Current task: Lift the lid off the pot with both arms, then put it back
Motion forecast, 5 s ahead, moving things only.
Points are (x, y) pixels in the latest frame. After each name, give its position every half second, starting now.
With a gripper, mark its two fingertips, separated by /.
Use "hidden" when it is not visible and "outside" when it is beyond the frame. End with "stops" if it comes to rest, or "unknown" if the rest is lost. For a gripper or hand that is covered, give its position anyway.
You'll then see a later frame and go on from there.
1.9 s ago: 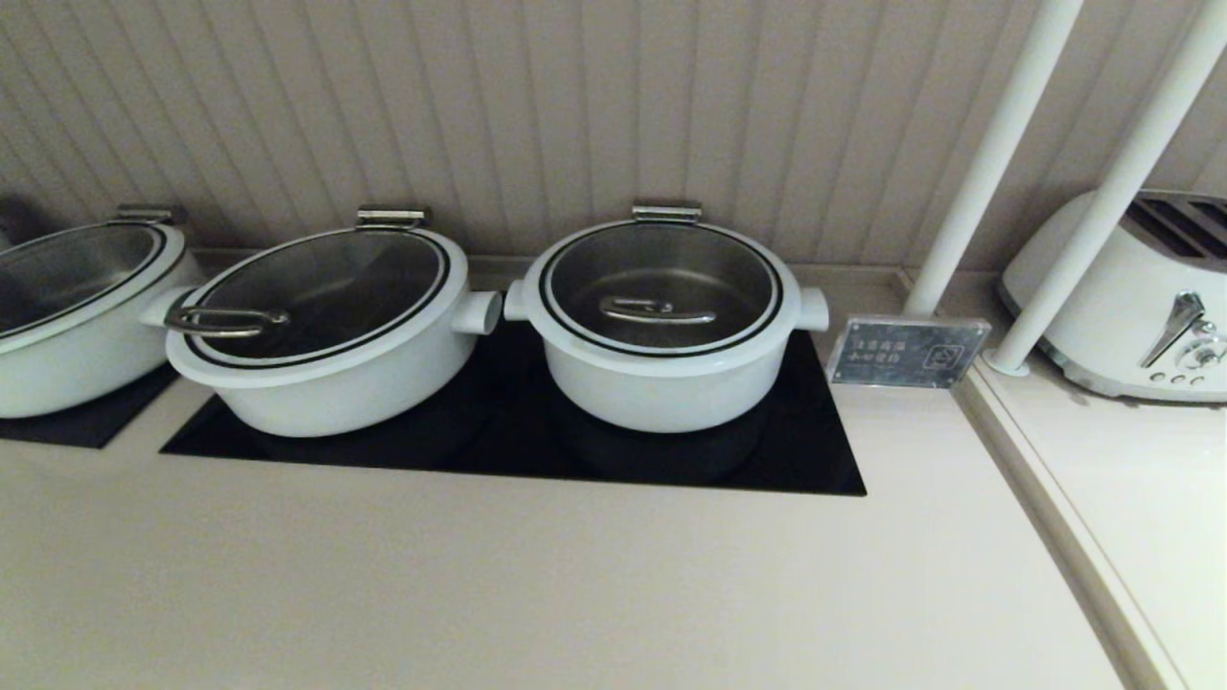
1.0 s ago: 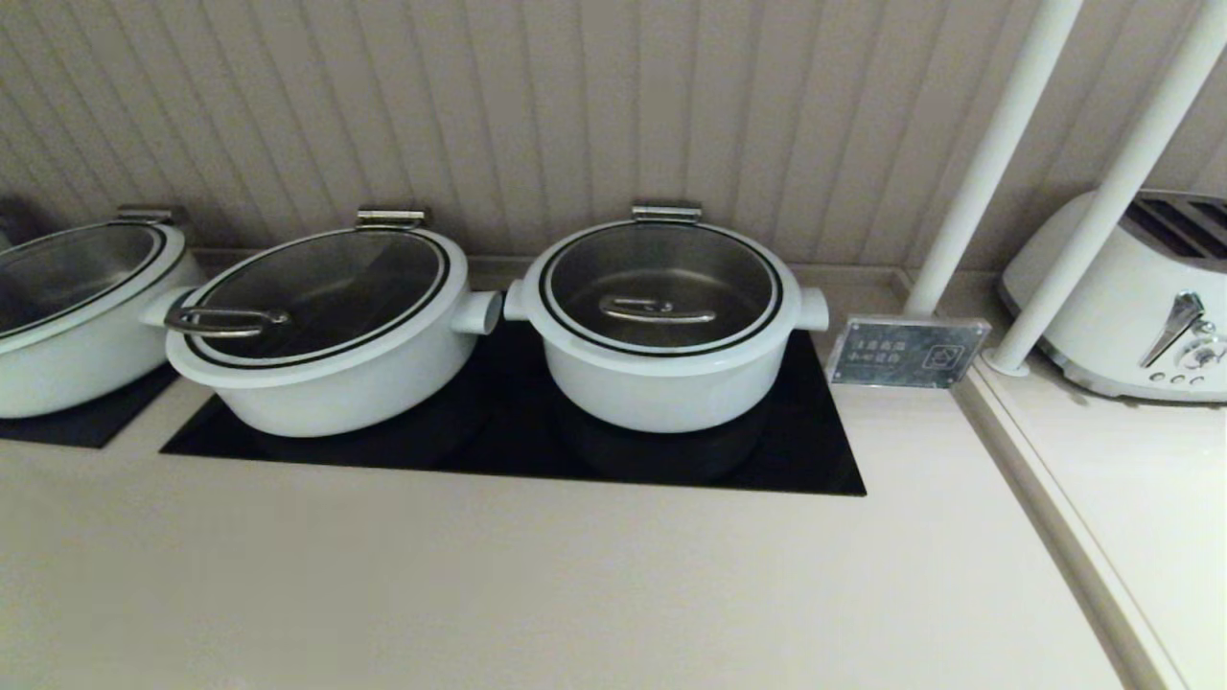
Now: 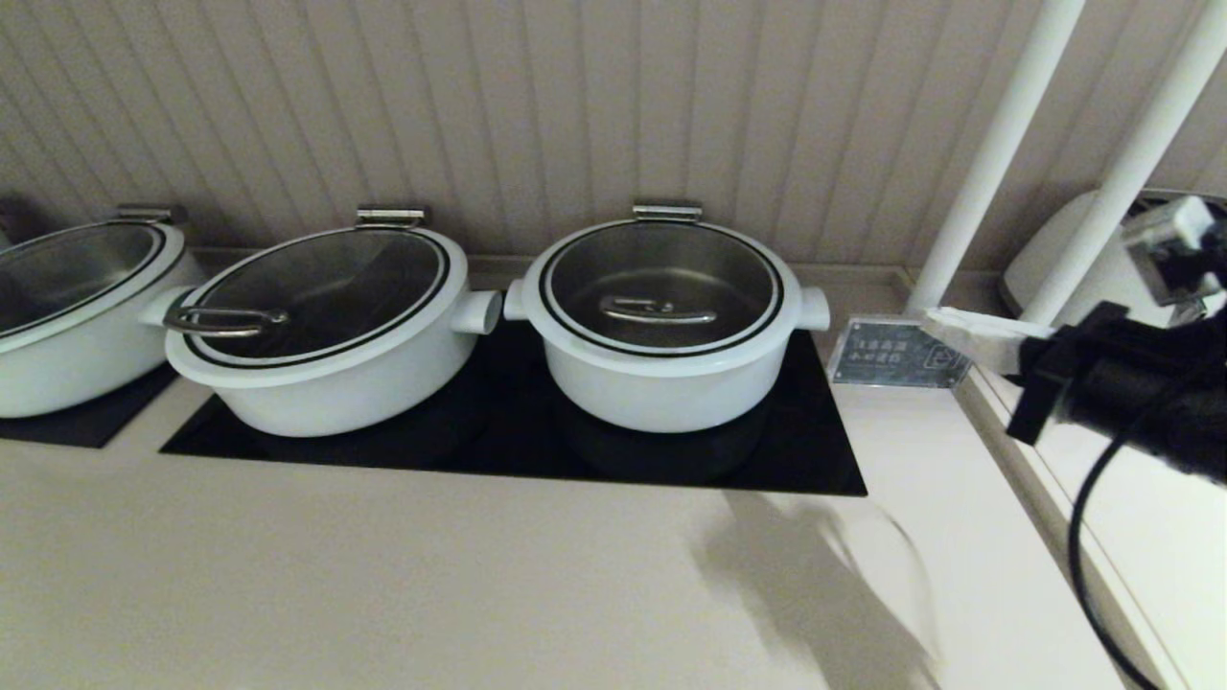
robot's left gripper: outside outside outside outside outside outside outside outside outside outside (53, 633)/(58, 636)
robot's right gripper: (921, 329)/(924, 327) (760, 319)/(762, 317) (716, 333)/(719, 331) (680, 348)/(682, 346) (672, 323)/(674, 321) (665, 318)/(668, 317) (668, 309)/(671, 308) (669, 291)/(671, 290) (670, 277)/(672, 275) (675, 274)/(677, 273) (685, 269)/(687, 268)

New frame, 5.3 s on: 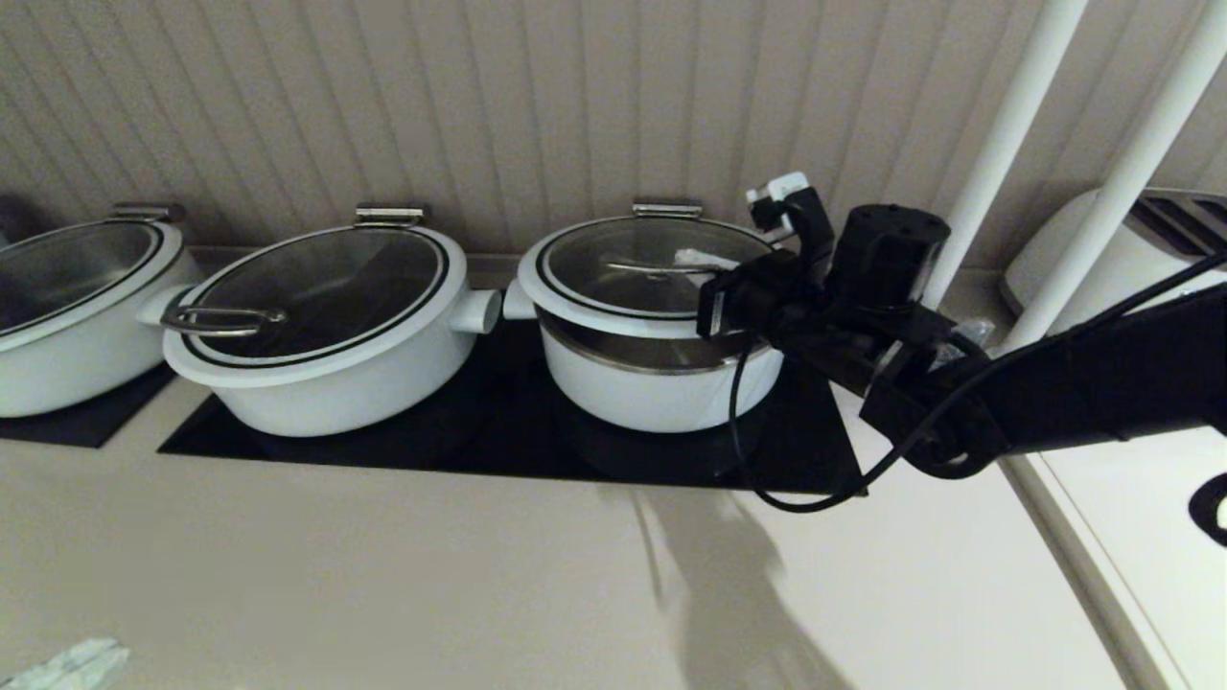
robot's left gripper: (109, 629)/(114, 633) (171, 531)/(174, 535) (323, 500)/(325, 505) (444, 436)/(446, 439) (501, 387)/(504, 389) (547, 368)/(549, 370) (565, 324)/(567, 326) (574, 295)/(576, 297) (577, 290)/(580, 292) (576, 277)/(578, 279) (576, 278)/(578, 280)
robot's right gripper: (683, 262)/(685, 261) (680, 252)/(682, 251) (678, 246)/(680, 245) (673, 239)/(675, 238) (671, 241)/(673, 240) (671, 241)/(673, 240) (671, 238)/(674, 237) (672, 236)/(675, 235) (676, 231)/(678, 230) (696, 234)/(699, 233) (776, 261)/(779, 260)

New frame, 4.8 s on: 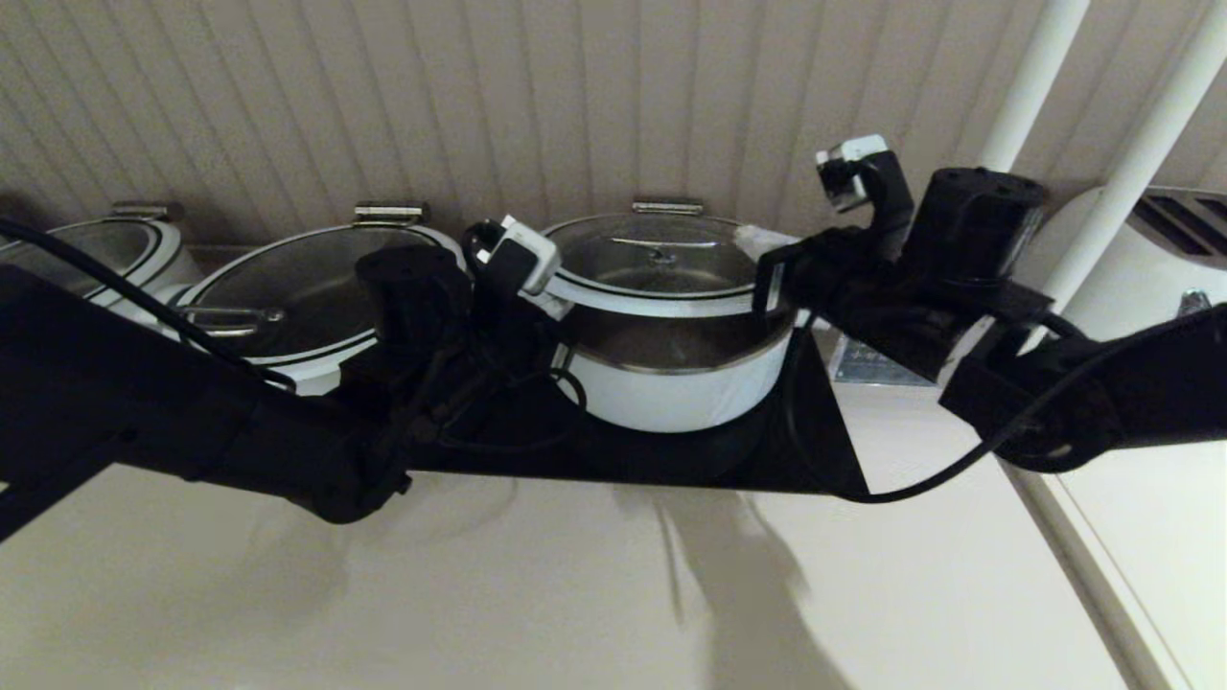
glass pot lid with white rim and metal handle: (665, 263) (665, 264) (665, 264) (665, 264) (665, 264) (665, 265) (663, 266) (663, 264) (663, 256) (663, 247) (663, 237)
robot's left gripper: (576, 278)/(578, 280) (575, 280)/(578, 281) (575, 281)/(578, 283) (575, 283)/(577, 284) (575, 280)/(577, 282) (575, 282)/(577, 283) (572, 289)/(575, 290) (561, 296)/(564, 298) (535, 309)/(537, 311) (473, 313)/(476, 315) (326, 357)/(330, 359)
robot's right gripper: (738, 242)/(741, 241) (815, 298)/(818, 298) (833, 351)/(836, 350) (813, 352)/(815, 351) (772, 355)/(775, 354) (749, 340)/(751, 339) (735, 314)/(737, 313) (732, 302)/(734, 302) (730, 289)/(732, 288) (729, 270)/(732, 269) (727, 255)/(730, 254)

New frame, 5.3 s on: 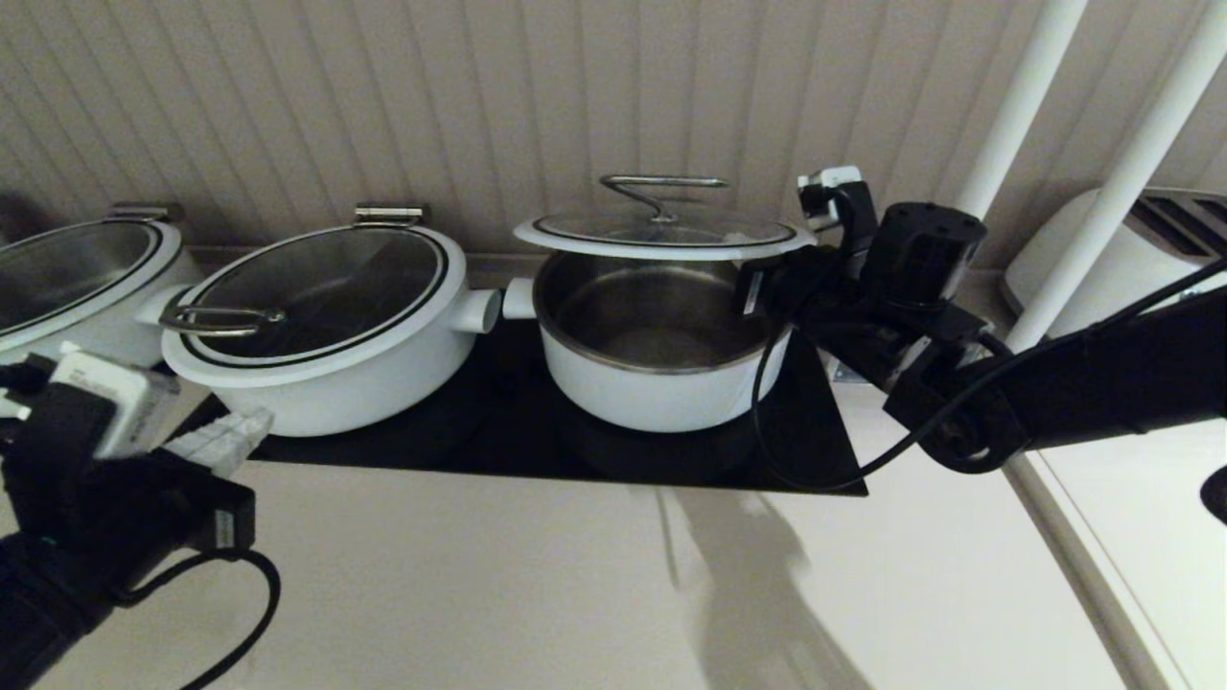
glass pot lid with white rim and metal handle: (663, 232) (665, 218) (665, 208) (665, 203) (665, 202) (666, 200) (667, 194) (669, 183) (670, 165) (672, 149) (673, 135)
robot's left gripper: (265, 398)/(269, 399) (171, 463)/(176, 463) (88, 557)/(94, 558) outside outside stops
robot's right gripper: (727, 248)/(730, 247) (729, 232)/(732, 232) (731, 220)/(734, 220) (733, 213)/(735, 213) (733, 211)/(736, 211) (734, 211)/(737, 210) (737, 202)/(740, 202) (745, 186)/(748, 186) (748, 159)/(751, 158) (747, 152)/(749, 152) (760, 137)/(763, 137)

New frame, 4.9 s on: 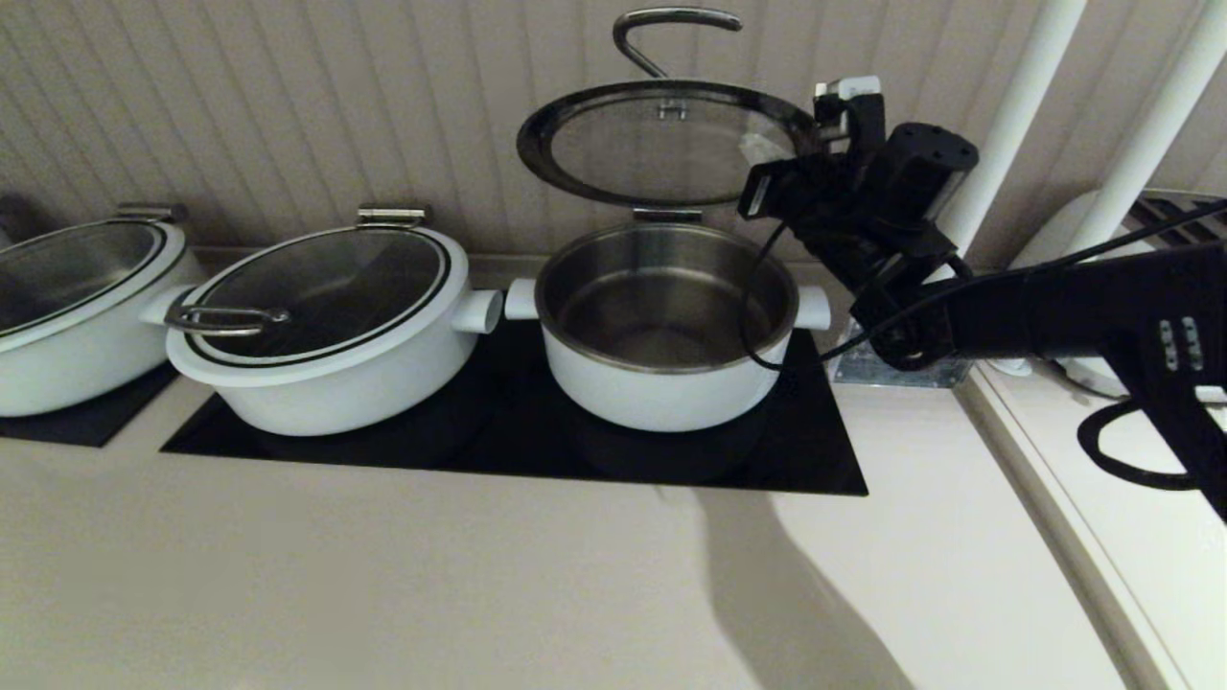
glass pot lid with white rim and metal handle: (673, 140) (675, 120) (675, 114) (675, 111) (675, 109) (675, 111) stops
robot's right gripper: (755, 142)/(758, 142) (772, 124)/(774, 124) (780, 117)/(783, 117) (783, 116)/(786, 116) (785, 116)/(789, 115) (787, 117)/(790, 117) (790, 125)/(793, 124) (796, 127)/(800, 127) (808, 138)/(812, 138) (817, 169)/(820, 168) (837, 176)/(841, 175)

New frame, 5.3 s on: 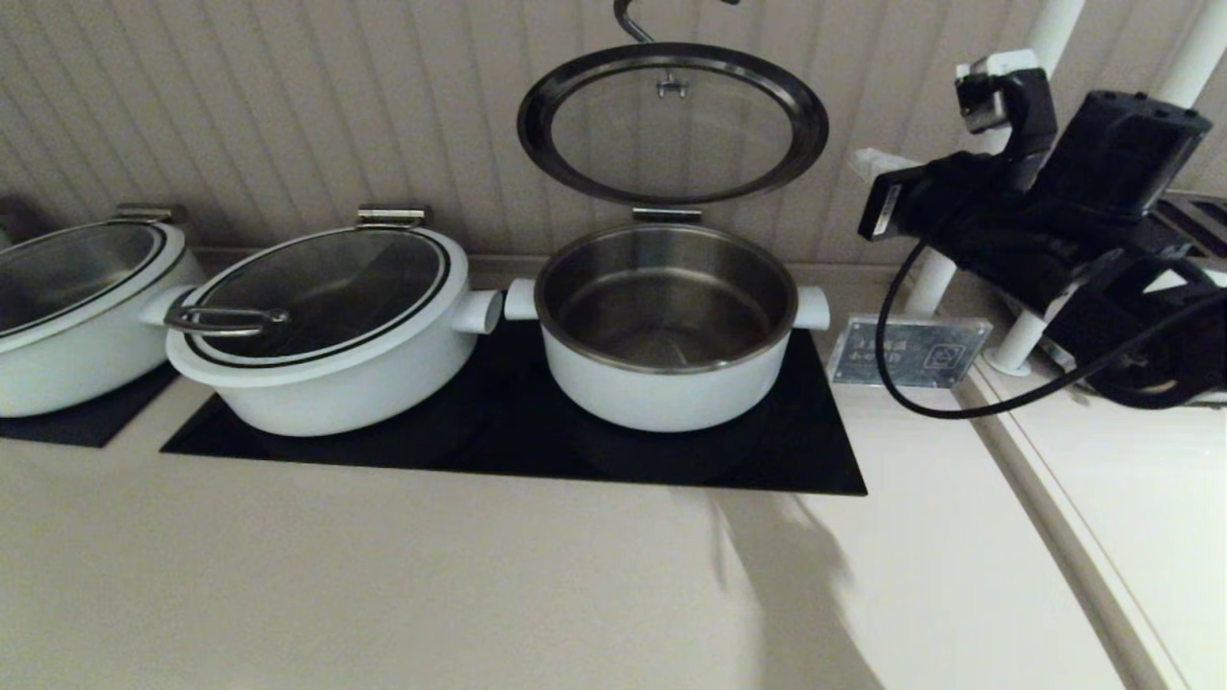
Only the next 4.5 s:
robot's right gripper: (855, 165)/(859, 165) (883, 89)/(886, 88) (873, 42)/(876, 40) (854, 60)/(857, 59) (832, 67)/(835, 65) (811, 96)/(814, 94) (809, 95)/(812, 94) (812, 91)/(814, 90) (811, 106)/(814, 105) (808, 115)/(811, 114)

